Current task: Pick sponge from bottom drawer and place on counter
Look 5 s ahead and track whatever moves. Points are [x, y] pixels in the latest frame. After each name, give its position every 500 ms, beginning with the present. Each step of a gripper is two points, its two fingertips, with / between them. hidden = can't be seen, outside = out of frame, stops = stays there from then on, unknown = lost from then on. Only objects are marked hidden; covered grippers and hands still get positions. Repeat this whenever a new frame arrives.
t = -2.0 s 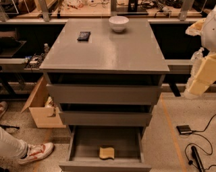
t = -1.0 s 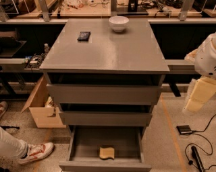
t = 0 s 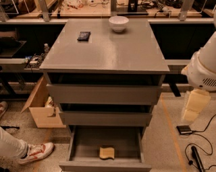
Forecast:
robot gripper: [182, 72]/[185, 122] [180, 82]/[184, 131] [180, 83]/[183, 132] [179, 96]/[183, 141] [169, 100]/[172, 145] [154, 108]/[158, 151] [138, 119]/[142, 158] [138, 121]/[141, 160] [135, 126]/[136, 163] [128, 128]/[128, 162] [121, 131]/[119, 163]

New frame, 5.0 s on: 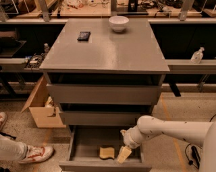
robot gripper: [121, 131]/[119, 163] [120, 131]/[118, 162] [120, 132]/[117, 162] [117, 132]/[114, 162] [117, 133]/[113, 161] [115, 133]/[110, 160] [114, 132]/[109, 157] [113, 131]/[107, 155] [113, 131]/[107, 155] [112, 133]/[106, 156] [111, 135]/[105, 158]

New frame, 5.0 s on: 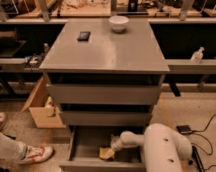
yellow sponge: [107, 153] [107, 153] [108, 151] [110, 149] [113, 150] [117, 150] [121, 150] [124, 149] [126, 148] [129, 147] [130, 147]
robot gripper: [111, 135]/[105, 158] [110, 138]/[104, 159] [108, 141]/[104, 156] [109, 143]/[106, 154] [112, 144]/[109, 154] [115, 143]/[113, 154] [118, 143]/[117, 155] [121, 142]/[120, 155] [123, 140]/[122, 154] [126, 139]/[125, 154] [127, 138]/[126, 154]

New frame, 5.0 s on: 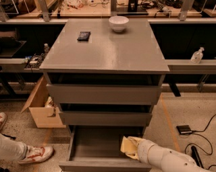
yellow sponge: [130, 147] [131, 138] [135, 124] [136, 115] [137, 106] [138, 94] [139, 82] [137, 69] [134, 60] [130, 51] [128, 45]
robot gripper: [127, 138]/[126, 154] [128, 129]/[126, 145] [133, 117]/[130, 131] [133, 107]/[130, 122] [134, 99]/[131, 114] [136, 86]/[133, 102] [137, 74]/[134, 90] [134, 61]/[132, 78] [131, 52]/[129, 68] [127, 44]/[125, 60] [125, 37]/[124, 55]

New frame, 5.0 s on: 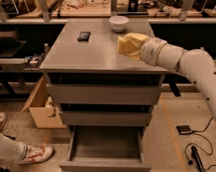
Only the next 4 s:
yellow sponge: [128, 45] [125, 38] [121, 35] [118, 36] [114, 36] [113, 37] [111, 37] [109, 37] [108, 44]
robot gripper: [125, 37]/[124, 55] [121, 29]/[121, 47] [117, 27]/[119, 44] [113, 28]/[118, 44] [109, 29]/[116, 44] [107, 29]/[115, 45] [105, 29]/[113, 45] [102, 23]/[114, 45] [100, 13]/[119, 53]

